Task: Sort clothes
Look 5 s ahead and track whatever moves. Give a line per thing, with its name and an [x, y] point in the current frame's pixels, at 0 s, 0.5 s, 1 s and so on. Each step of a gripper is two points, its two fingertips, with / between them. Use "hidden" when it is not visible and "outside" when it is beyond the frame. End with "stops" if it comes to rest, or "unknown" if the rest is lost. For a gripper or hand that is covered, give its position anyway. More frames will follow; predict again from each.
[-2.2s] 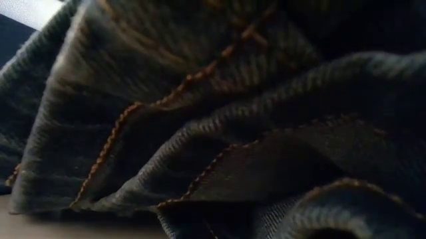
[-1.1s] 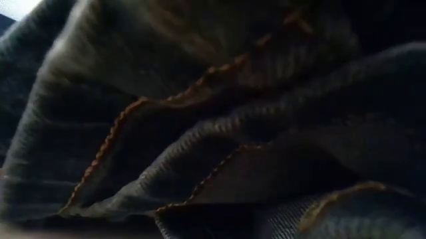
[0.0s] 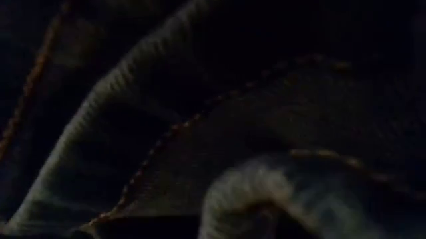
dark blue jeans: [226, 100] [238, 73] [298, 86] [336, 116] [329, 123] [329, 123] [329, 123] [329, 123] [329, 122] [328, 117] [313, 95]
right gripper: outside outside outside outside [234, 28]/[245, 31] outside [325, 28]/[329, 26] [331, 67]/[339, 68] [332, 95]/[339, 97] [329, 94]/[333, 95] [318, 57]/[322, 58]

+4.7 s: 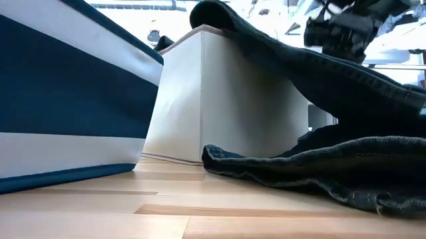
dark blue jeans: [328, 114] [303, 83] [270, 37] [243, 23] [213, 30] [216, 35] [218, 41] [219, 49] [220, 56] [223, 65] [226, 74]
right gripper: [328, 90]/[331, 91] [311, 35]/[315, 36] outside outside outside outside outside outside [205, 61]/[212, 63] [218, 43]/[225, 44] [232, 25]/[238, 25]

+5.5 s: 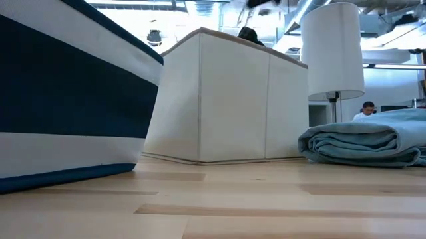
light blue jeans: [373, 139] [373, 139] [373, 139] [373, 139] [372, 139] [368, 141] [367, 127] [357, 72] [295, 17] [254, 12] [216, 13]
right gripper: [245, 7]/[251, 7] outside [375, 82]/[387, 76] [373, 101]/[397, 97] [388, 131]/[418, 137] [375, 145]/[386, 161] [377, 136]/[384, 144] outside outside outside outside

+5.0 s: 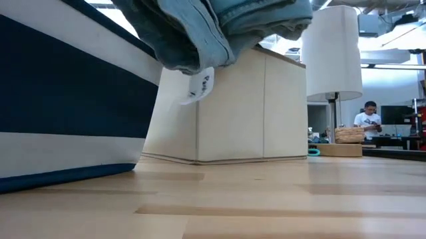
light blue jeans: [216, 13] [212, 11] [203, 10] hidden hidden [53, 56] [50, 67] stops

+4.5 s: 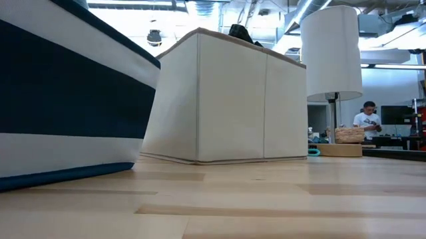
left gripper: outside [223, 44]/[245, 32] [223, 56]/[240, 48] outside outside outside outside outside outside outside outside
right gripper: outside outside outside outside [217, 48]/[228, 53] [226, 70]/[237, 73] [231, 72]/[241, 75] [235, 74]/[244, 78] [238, 71]/[246, 75] [240, 67]/[247, 70] [267, 48]/[272, 50]

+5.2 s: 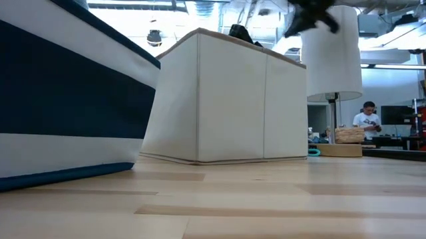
dark blue jeans: [227, 82] [227, 82] [227, 82] [227, 82] [227, 82] [227, 82] [228, 83] [229, 83] [225, 83] [218, 82] [212, 82]
beige fabric bin: [224, 100] [224, 100] [224, 100] [224, 100] [224, 100] [224, 100] [225, 100] [225, 101] [223, 101] [218, 100] [214, 100]
right gripper: [284, 36]/[288, 37] [327, 89]/[331, 91] [335, 127]/[339, 130] [311, 120]/[315, 123] [298, 121]/[304, 127] [289, 123]/[296, 133] [287, 126]/[293, 137] [285, 129]/[292, 142] [282, 132]/[289, 144] [278, 135]/[284, 145] [274, 138]/[280, 146]

